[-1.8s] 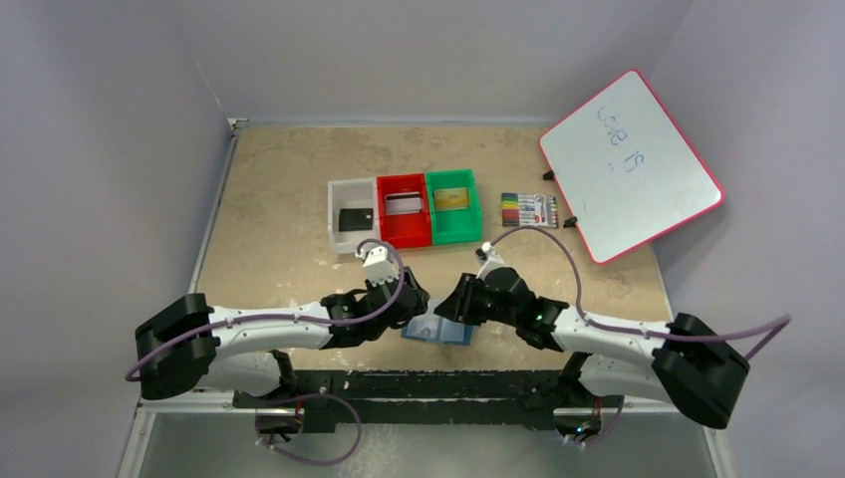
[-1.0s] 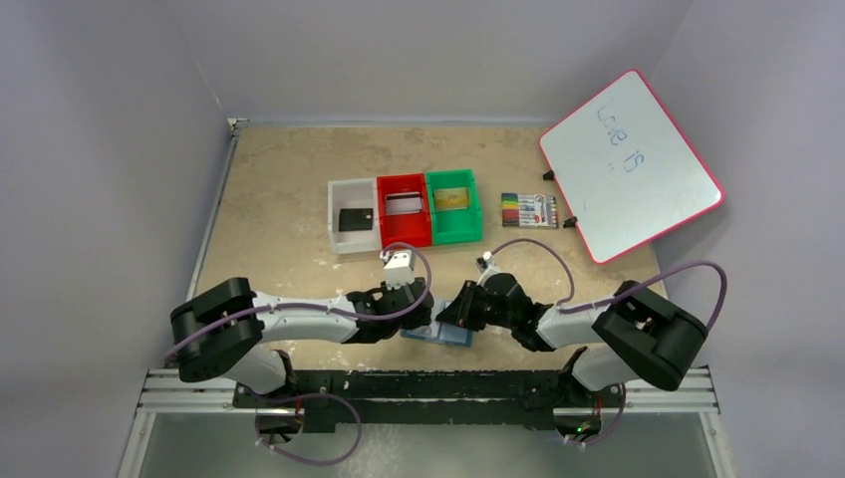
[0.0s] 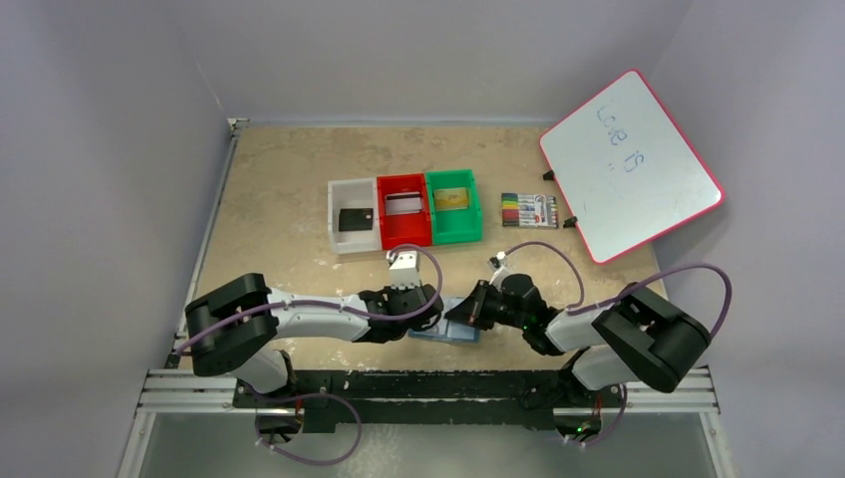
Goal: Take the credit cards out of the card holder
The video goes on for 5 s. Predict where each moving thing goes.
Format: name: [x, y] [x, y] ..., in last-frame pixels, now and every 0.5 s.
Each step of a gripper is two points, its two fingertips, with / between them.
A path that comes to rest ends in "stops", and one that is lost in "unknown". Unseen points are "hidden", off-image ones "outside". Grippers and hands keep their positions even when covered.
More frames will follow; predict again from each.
silver credit card: [430, 320] [437, 320] [438, 320] [441, 318] [447, 316] [452, 315] [455, 314] stops
robot's left gripper: [421, 309]/[421, 309] [417, 310]/[417, 310] [429, 300]/[437, 298] [438, 313]/[441, 312] [437, 313]/[437, 313] [440, 313]/[440, 313] [441, 313]/[441, 313] [440, 313]/[440, 313] [434, 315]/[440, 314] [448, 311]/[455, 311] [455, 317]/[456, 317]
robot's right gripper: [445, 315]/[445, 315] [451, 316]/[451, 316] [450, 316]/[450, 316] [452, 315]/[452, 315] [457, 312]/[457, 312] [461, 308]/[463, 309] [465, 310]/[465, 310] [473, 307]/[473, 307] stops

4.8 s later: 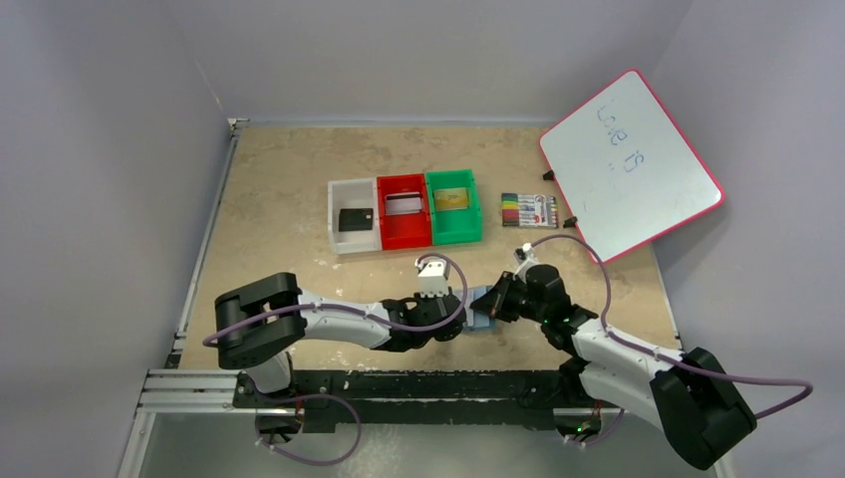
blue card holder: [458, 310] [456, 308] [454, 307] [448, 305] [431, 306] stops
silver credit card: [458, 309] [457, 307] [455, 305] [451, 303] [438, 303] [444, 302] [453, 294] [462, 285] [465, 259] [467, 239] [456, 213]
robot's left gripper: [454, 317]/[457, 317] [455, 317]/[456, 317] [446, 316]/[447, 316] [421, 307]/[423, 307] [409, 305]/[411, 304] [416, 309]/[418, 309] [425, 312]/[426, 311] [426, 311]/[428, 311] [429, 304]/[433, 304] [372, 268]/[385, 264] [297, 249]/[323, 237]
robot's right gripper: [471, 303]/[471, 303] [467, 305]/[468, 305] [472, 305]/[472, 305] [457, 300]/[457, 300] [431, 303]/[431, 303] [440, 299]/[440, 299] [448, 297]/[448, 297] [466, 280]/[466, 280] [470, 258]/[470, 258] [479, 241]/[479, 241] [465, 218]/[465, 218]

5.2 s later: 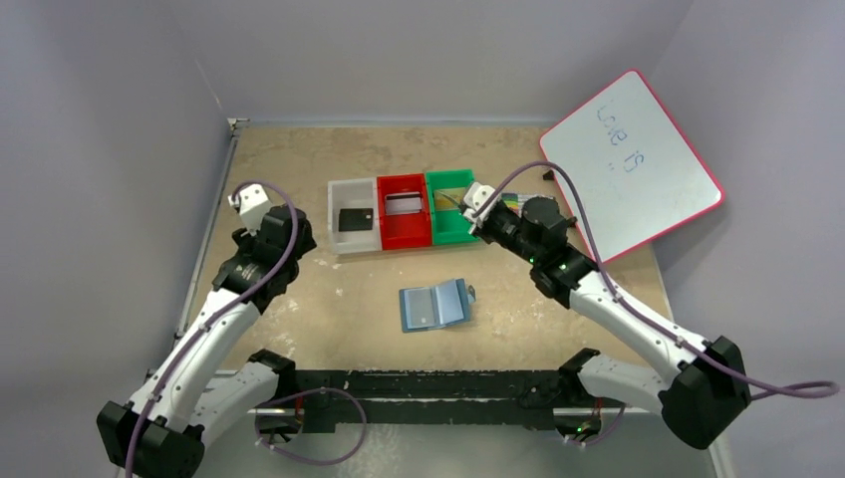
silver credit card: [450, 202] [408, 198] hidden hidden hidden hidden hidden hidden hidden hidden hidden
robot's right gripper: [461, 204]/[461, 204] [423, 183]/[423, 183] [402, 196]/[402, 196] [401, 194]/[401, 194] [397, 193]/[397, 193] [397, 192]/[398, 190] [397, 201]/[397, 197] [398, 204]/[398, 198] [399, 206]/[399, 197] [398, 211]/[398, 200] [397, 201]/[398, 192]

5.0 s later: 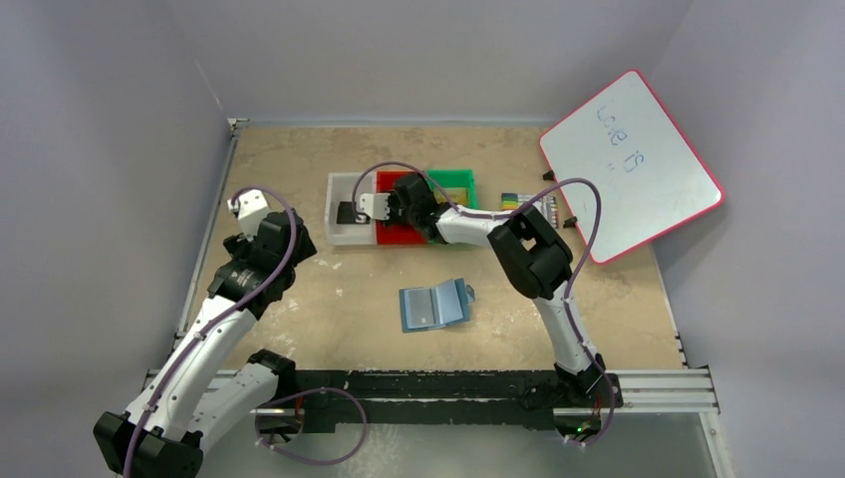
white bin: [351, 209] [351, 205] [350, 202] [351, 204] [357, 220] [360, 230] stops
red bin: [401, 207] [401, 206] [400, 204] [402, 205] [407, 215] stops
robot's right gripper: [397, 202]/[398, 193] [397, 195]/[398, 185] [394, 199]/[397, 187] [397, 212]/[400, 199] [404, 225]/[405, 213] [398, 214]/[404, 200] [404, 203]/[404, 203] [404, 222]/[404, 222] [404, 225]/[404, 225] [401, 218]/[401, 218] [402, 219]/[405, 218]

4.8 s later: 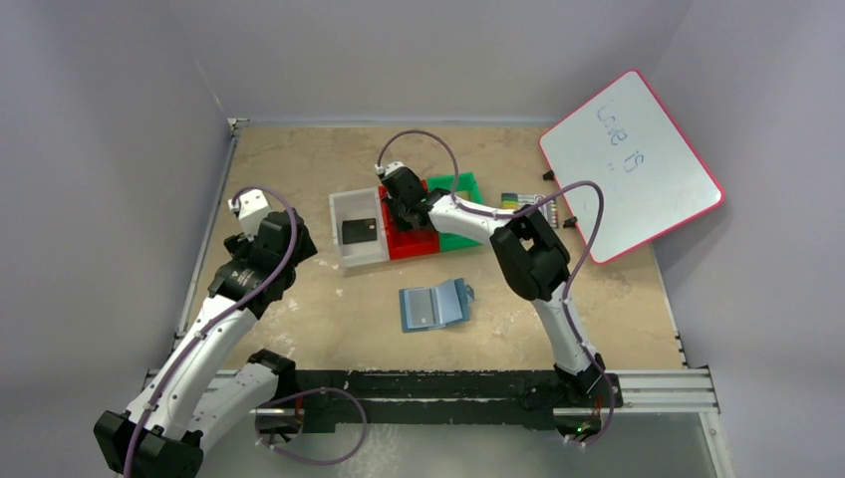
robot's left gripper: [262, 259]/[297, 240] [262, 259]/[297, 240] [261, 258]/[296, 240] [258, 258]/[293, 238] [256, 258]/[291, 238] [258, 259]/[292, 238] [259, 259]/[293, 239] [270, 261]/[304, 242] [351, 272]/[377, 259] [402, 293]/[429, 284] [418, 283]/[441, 274]
robot's right gripper: [401, 219]/[401, 218] [402, 203]/[409, 200] [433, 218]/[470, 215] [401, 262]/[432, 256] [403, 301]/[431, 296] [408, 311]/[432, 305] [412, 310]/[424, 306] [414, 306]/[417, 305] [423, 299]/[427, 298] stops

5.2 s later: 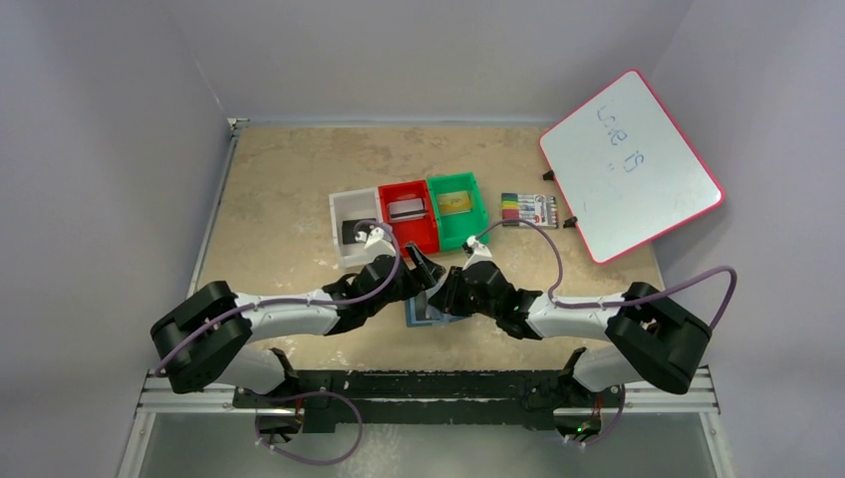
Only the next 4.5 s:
robot's left gripper: [422, 279]/[442, 269] [423, 286]/[436, 275] [428, 286]/[436, 278] [450, 287]/[456, 281] [463, 296]/[468, 293] [457, 291]/[464, 287] [429, 282]/[440, 278] [405, 285]/[419, 280] [413, 294]/[427, 290] [415, 301]/[428, 298]
robot's right gripper: [428, 300]/[432, 301] [428, 300]/[434, 301] [437, 294]/[449, 295] [464, 282]/[477, 285] [471, 278]/[482, 281] [468, 279]/[478, 282] [453, 284]/[461, 286] [433, 302]/[440, 303] [431, 293]/[438, 294] [431, 300]/[435, 301]

